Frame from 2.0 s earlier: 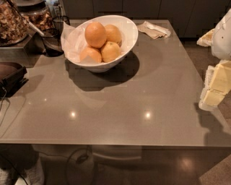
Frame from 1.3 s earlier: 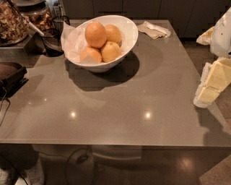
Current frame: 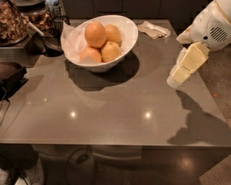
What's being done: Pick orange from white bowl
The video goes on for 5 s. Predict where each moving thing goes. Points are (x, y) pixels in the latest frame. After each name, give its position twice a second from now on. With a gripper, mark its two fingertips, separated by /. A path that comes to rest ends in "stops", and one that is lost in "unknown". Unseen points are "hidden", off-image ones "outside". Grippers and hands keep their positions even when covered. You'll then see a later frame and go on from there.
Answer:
robot gripper: (172, 85)/(177, 39) (153, 70)/(165, 38) (139, 59)/(152, 38) (132, 57)/(144, 36) (110, 52)/(122, 31) (106, 50)/(118, 30) (95, 43)/(105, 26) (93, 42)/(103, 25) (88, 40)/(99, 23) (89, 36)/(99, 22) (90, 33)/(99, 21)

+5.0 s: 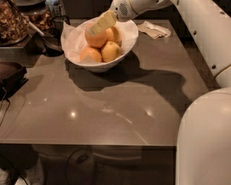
large orange: (96, 35) (96, 35) (96, 35) (96, 35) (96, 35) (96, 35) (96, 35) (94, 33) (91, 26) (90, 23) (91, 23)
robot gripper: (90, 33)/(99, 21) (89, 34)/(98, 23) (88, 36)/(97, 24) (87, 39)/(96, 26) (87, 41)/(95, 27) (87, 41)/(95, 28) (87, 42)/(94, 29) (86, 39)/(93, 28) (82, 32)/(90, 21) (81, 29)/(89, 18) (81, 29)/(90, 18)

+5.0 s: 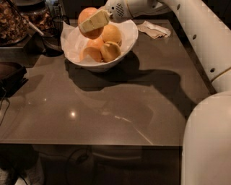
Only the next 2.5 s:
large orange: (91, 23) (98, 27) (100, 31) (101, 28) (102, 30) (104, 34)
robot gripper: (81, 29)/(90, 18) (87, 32)/(96, 22) (88, 37)/(97, 26) (88, 33)/(98, 23) (87, 35)/(99, 26) (88, 39)/(100, 29)

